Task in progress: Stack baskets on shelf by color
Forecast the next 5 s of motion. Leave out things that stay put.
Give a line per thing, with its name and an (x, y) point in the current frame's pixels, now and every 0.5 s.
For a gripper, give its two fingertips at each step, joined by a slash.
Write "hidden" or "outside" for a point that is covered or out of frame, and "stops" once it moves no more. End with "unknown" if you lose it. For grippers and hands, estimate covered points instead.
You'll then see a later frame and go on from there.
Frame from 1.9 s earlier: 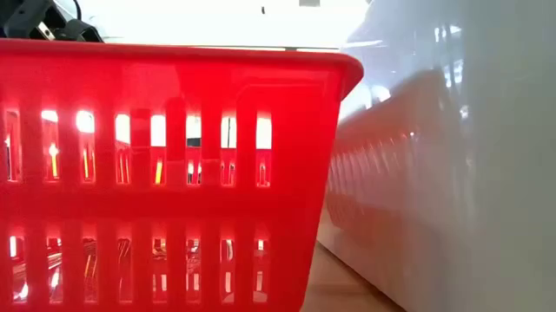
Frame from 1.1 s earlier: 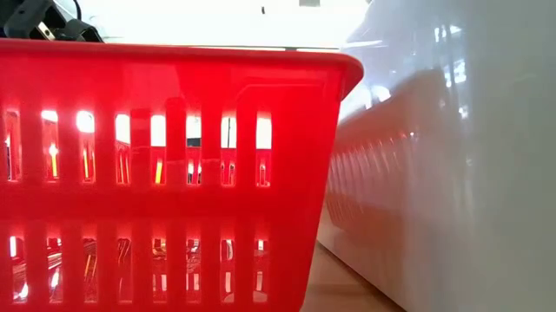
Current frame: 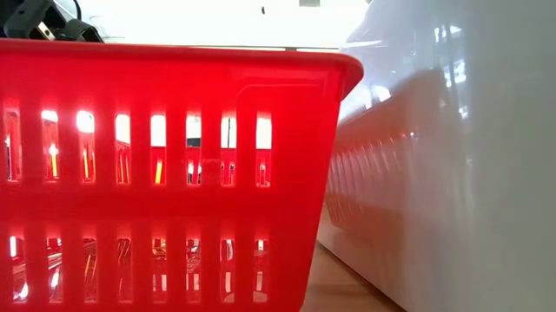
robot's left gripper: (146, 93)/(138, 80) (150, 93)/(143, 80) (151, 95)/(148, 78) (154, 104)/(154, 79) (157, 41)/(153, 16) (169, 45)/(173, 32) (159, 98)/(163, 95) (127, 137)/(127, 138) (117, 156)/(117, 160) (108, 174)/(107, 177) (126, 159)/(126, 159)

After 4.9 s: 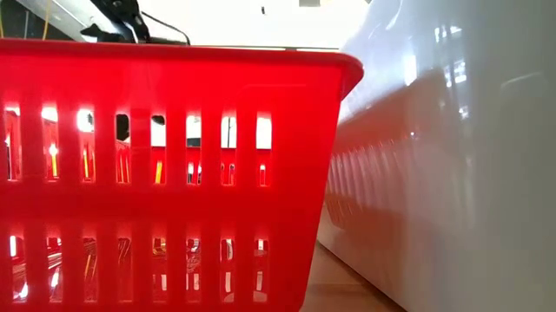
small off-white basket: hidden hidden (244, 37) (277, 34) (310, 31) hidden hidden hidden hidden hidden hidden
robot's left gripper: (114, 170)/(114, 170) (181, 101)/(181, 101) (249, 9)/(249, 9) outside (310, 14)/(310, 14) (329, 76)/(329, 76) (323, 118)/(323, 118) (318, 129)/(318, 129) (323, 127)/(323, 127) (324, 140)/(324, 140) (325, 141)/(325, 141)
robot's right gripper: (438, 100)/(432, 110) (438, 100)/(432, 110) (438, 100)/(431, 110) (435, 88)/(430, 101) stops

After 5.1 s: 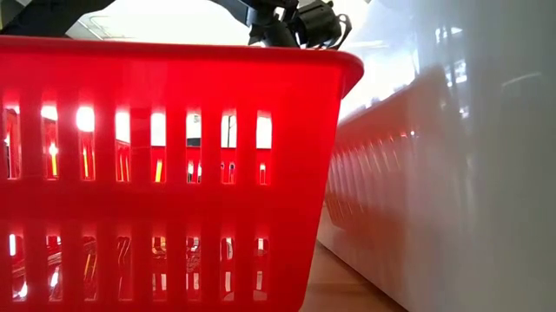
robot's left gripper: (324, 141)/(324, 141) (322, 141)/(322, 142) (328, 118)/(329, 119) (326, 66)/(327, 65) (303, 37)/(304, 35) (290, 43)/(290, 41) (271, 23)/(271, 21) (246, 9)/(246, 6) (207, 29)/(207, 26) (189, 38)/(189, 35) (189, 38)/(189, 35)
robot's right gripper: (435, 86)/(430, 102) (435, 86)/(430, 102) (434, 84)/(430, 101) (432, 52)/(428, 68) (396, 42)/(397, 55) (370, 52)/(376, 59) (351, 80)/(359, 86) (343, 124)/(352, 127) (342, 160)/(351, 162) (349, 169)/(353, 170) (354, 170)/(354, 170)

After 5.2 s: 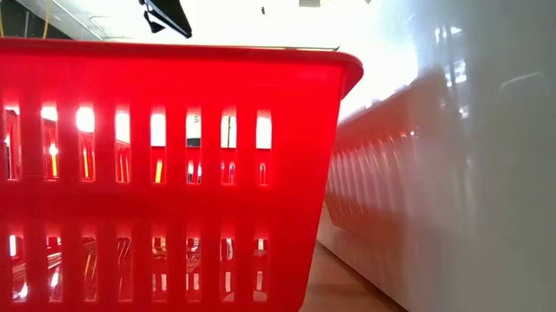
robot's right gripper: (353, 170)/(353, 170) (350, 170)/(350, 170) (348, 170)/(348, 170) (349, 170)/(351, 170) (348, 157)/(358, 159) (364, 116)/(373, 118) (405, 92)/(411, 94) (473, 102)/(470, 106) outside outside outside

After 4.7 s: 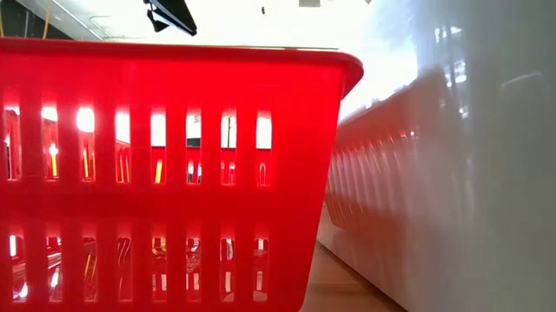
robot's left gripper: (196, 35)/(196, 32) (196, 35)/(196, 33) (196, 36)/(196, 33) (197, 36)/(196, 33) (196, 38)/(197, 36) (196, 38)/(197, 36) (196, 38)/(197, 36) (196, 38)/(197, 36) (196, 41)/(198, 37) (210, 59)/(217, 50) (233, 88)/(244, 81)
robot's right gripper: outside outside (493, 119)/(493, 119) (425, 87)/(425, 87) (439, 125)/(439, 125) (451, 159)/(451, 159) (448, 164)/(448, 164) (447, 160)/(442, 157) (447, 130)/(448, 129) (394, 94)/(400, 99) (375, 74)/(381, 82)

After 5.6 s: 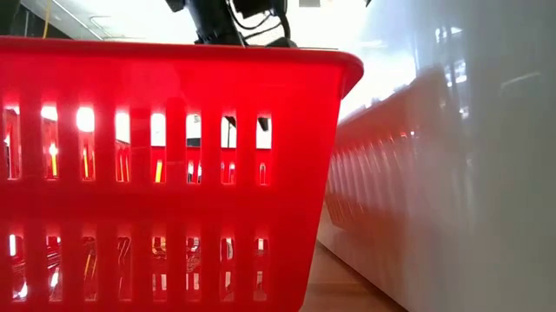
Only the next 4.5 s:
robot's left gripper: (252, 139)/(267, 134) (264, 165)/(279, 160) (267, 183)/(282, 179) (284, 176)/(285, 175) (319, 150)/(320, 149) (330, 101)/(330, 100) (299, 82)/(300, 82) (299, 81)/(299, 80) (297, 81)/(299, 80) (294, 84)/(306, 79)
robot's right gripper: (374, 76)/(380, 82) (381, 91)/(387, 96) (371, 78)/(375, 86) (372, 50)/(369, 59) (385, 34)/(378, 44) (407, 17)/(394, 29) (380, 25)/(369, 33) (354, 86)/(346, 88) (344, 96)/(343, 97) (370, 102)/(370, 102)

